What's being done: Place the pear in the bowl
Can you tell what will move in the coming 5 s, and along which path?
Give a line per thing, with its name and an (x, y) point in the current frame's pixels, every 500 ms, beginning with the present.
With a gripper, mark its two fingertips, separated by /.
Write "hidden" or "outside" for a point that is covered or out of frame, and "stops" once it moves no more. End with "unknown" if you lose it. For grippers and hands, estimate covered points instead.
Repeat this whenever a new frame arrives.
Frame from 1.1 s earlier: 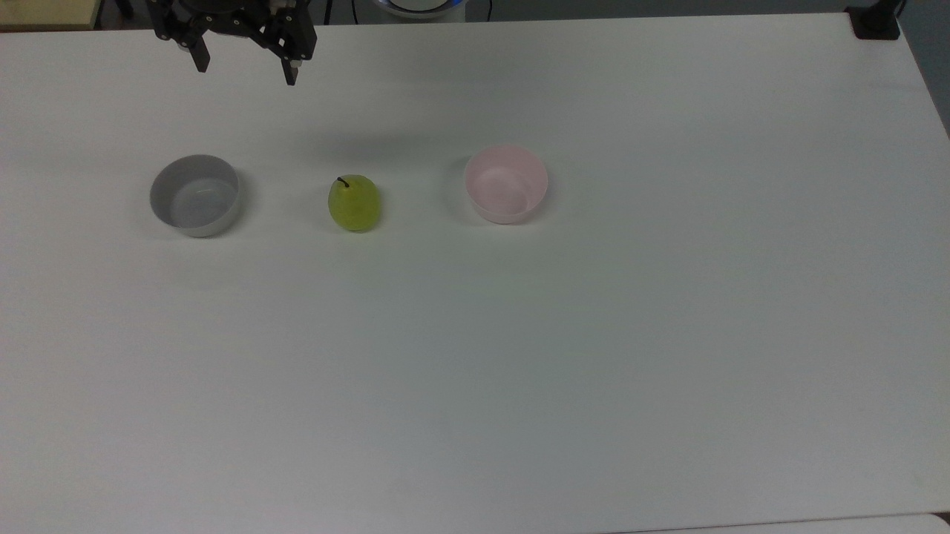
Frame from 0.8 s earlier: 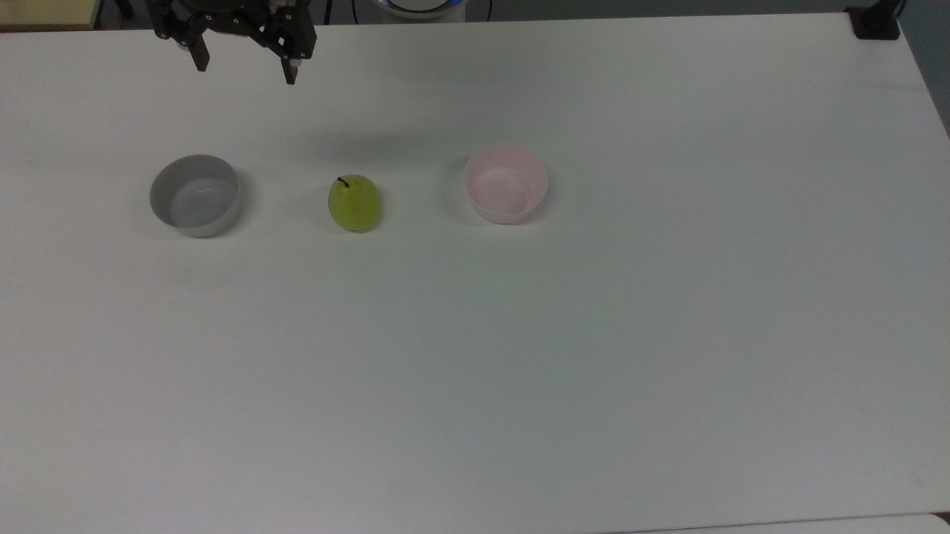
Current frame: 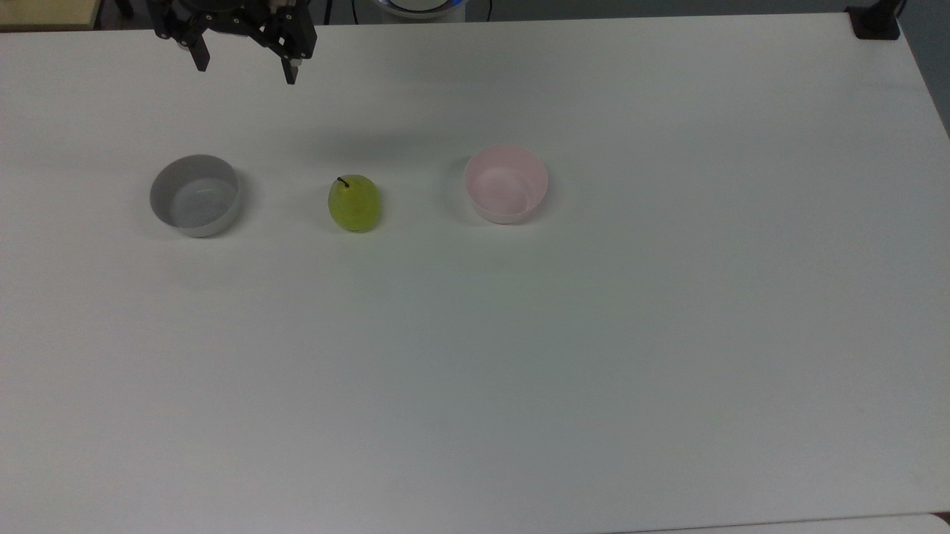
green pear: (355, 203) (355, 203) (355, 203) (355, 203) (355, 203) (356, 203) (341, 170) (329, 104) (428, 113) (507, 131) (521, 181)
gripper: (209, 66)/(290, 78) (232, 74)/(312, 84) (267, 115)/(339, 117) (306, 167)/(371, 163) (325, 194)/(387, 188) (332, 202)/(378, 197) (316, 169)/(366, 165) (277, 101)/(335, 97) (408, 115)/(461, 103) (481, 136)/(527, 121) (499, 183)/(539, 167)

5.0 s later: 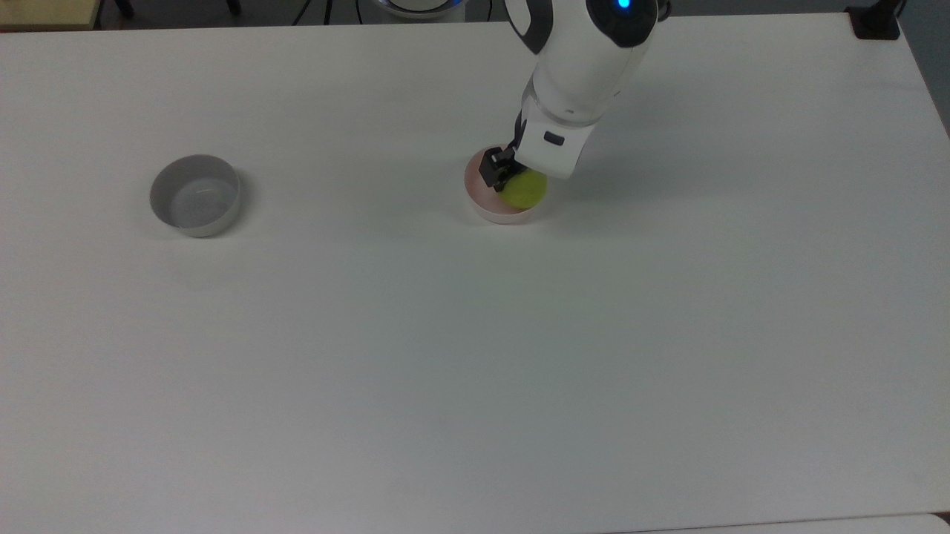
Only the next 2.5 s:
gripper: (499, 184)/(539, 168) (495, 197)/(535, 180) (486, 189)/(541, 169) (472, 142)/(535, 123) (346, 95)/(423, 89) (262, 79)/(341, 83)

